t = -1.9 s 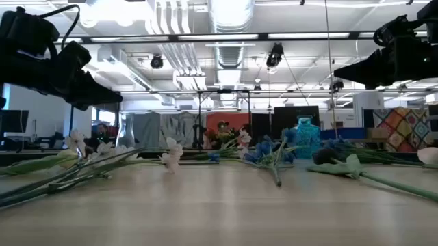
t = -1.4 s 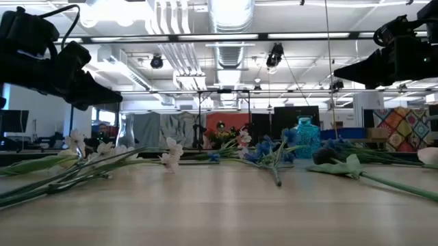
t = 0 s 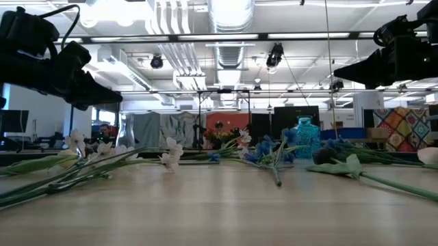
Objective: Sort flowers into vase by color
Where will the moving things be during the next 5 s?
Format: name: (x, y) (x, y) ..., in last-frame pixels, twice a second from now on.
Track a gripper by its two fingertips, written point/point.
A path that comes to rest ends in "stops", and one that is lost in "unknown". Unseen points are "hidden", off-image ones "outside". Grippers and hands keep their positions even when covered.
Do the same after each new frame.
blue cornflower bunch: (363, 153) (363, 153) (363, 153) (363, 153) (363, 153) (363, 153) (362, 153) (352, 151) (328, 139) (296, 122) (274, 81)
robot's right gripper: (335, 82)/(335, 82) (334, 77)/(334, 77) (336, 96)/(336, 96) (339, 107)/(339, 107) (360, 127)/(360, 127) (370, 136)/(374, 136) (362, 158)/(374, 159) (363, 163)/(369, 163) (336, 141)/(336, 141) (302, 128)/(303, 129) (264, 88)/(264, 88)

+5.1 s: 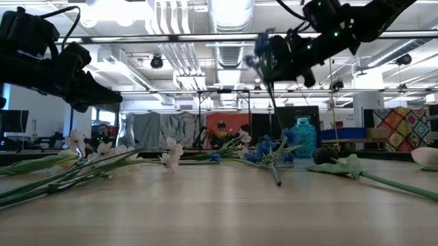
blue cornflower bunch: (270, 71) (293, 42) (297, 50) (300, 59) (296, 74) (297, 81) (297, 90) (293, 94) (289, 94) (289, 94) hidden
robot's left gripper: (120, 100)/(120, 100) (121, 98)/(121, 98) (121, 97)/(121, 97) (121, 97)/(121, 97) (121, 97)/(121, 97) (121, 97)/(121, 97) (121, 97)/(121, 97) (121, 98)/(121, 98) (121, 96)/(121, 96) stops
robot's right gripper: (265, 78)/(265, 79) (291, 53)/(291, 53) (293, 61)/(293, 61) (297, 70)/(297, 70) (294, 85)/(294, 85) (295, 93)/(301, 93) (296, 93)/(308, 92) (301, 80)/(314, 80) (290, 74)/(297, 75) (279, 92)/(280, 93) (264, 118)/(280, 126)

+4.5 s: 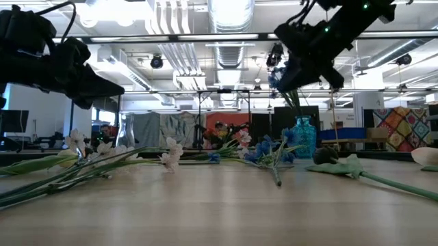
blue cornflower bunch: (269, 157) (269, 157) (269, 157) (264, 157) (254, 132) (246, 66) (283, 35) (303, 43) (301, 57) (298, 64) (299, 69)
robot's left gripper: (123, 91)/(123, 91) (122, 94)/(122, 94) (122, 102)/(122, 102) (122, 106)/(122, 106) (122, 109)/(122, 109) (123, 107)/(123, 107) (123, 106)/(123, 106) (123, 105)/(123, 105) (123, 105)/(123, 105) (123, 105)/(123, 105) (125, 102)/(125, 102)
robot's right gripper: (279, 92)/(280, 93) (264, 118)/(280, 126) (254, 150)/(283, 155) (264, 174)/(288, 175) (258, 146)/(258, 146) (256, 76)/(257, 76) (284, 54)/(284, 54) (305, 61)/(305, 61) (299, 70)/(299, 70) (297, 79)/(297, 79) (297, 85)/(302, 84)

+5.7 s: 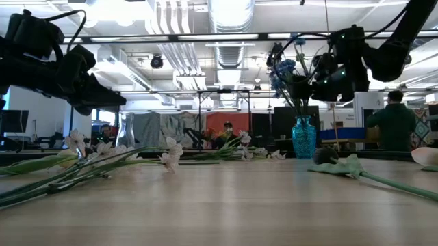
dark tulip: (363, 173) (363, 173) (363, 173) (363, 173) (363, 173) (363, 173) (363, 173) (363, 173) (362, 173) (362, 173) (338, 127)
robot's right gripper: (297, 96)/(311, 97) (302, 83)/(317, 83) (313, 75)/(325, 74) (304, 79)/(305, 79) (296, 90)/(296, 90) (299, 79)/(299, 79) (300, 77)/(300, 77) (306, 91)/(306, 91) (328, 137)/(339, 141) (333, 170)/(345, 171) (294, 98)/(294, 98)

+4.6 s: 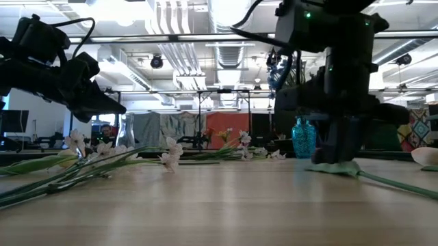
dark tulip: (362, 173) (332, 116) (303, 58) (287, 41) (284, 49) (288, 60) (293, 74) (297, 89) (298, 93) stops
robot's right gripper: (334, 170)/(341, 171) (292, 73)/(292, 73) (297, 29)/(297, 29) (274, 25)/(274, 25) (276, 32)/(276, 32) (279, 39)/(279, 39) (287, 53)/(290, 52) (292, 66)/(299, 65) (290, 67)/(302, 67) (290, 52)/(301, 50) (290, 24)/(299, 23)

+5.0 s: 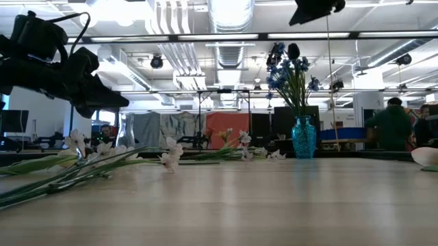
dark tulip: (151, 161) (151, 161) (151, 161) (151, 161) (151, 161) (151, 161) (151, 161) (151, 161) (146, 147) (153, 109) (200, 61)
robot's left gripper: (127, 103)/(127, 103) (127, 103)/(127, 103) (127, 104)/(127, 104) (125, 100)/(125, 100) (131, 93)/(131, 93) (131, 89)/(131, 89) (131, 89)/(131, 89) (130, 91)/(130, 91) (129, 92)/(129, 92) (128, 82)/(128, 82) (128, 82)/(128, 82)
robot's right gripper: (290, 24)/(299, 23) (288, 42)/(288, 42) (282, 31)/(282, 31) (260, 31)/(261, 31) (206, 67)/(210, 71) (151, 85)/(158, 90) (128, 137)/(138, 139) (137, 163)/(143, 163) (144, 150)/(145, 150) (162, 116)/(162, 116) (211, 69)/(211, 69)

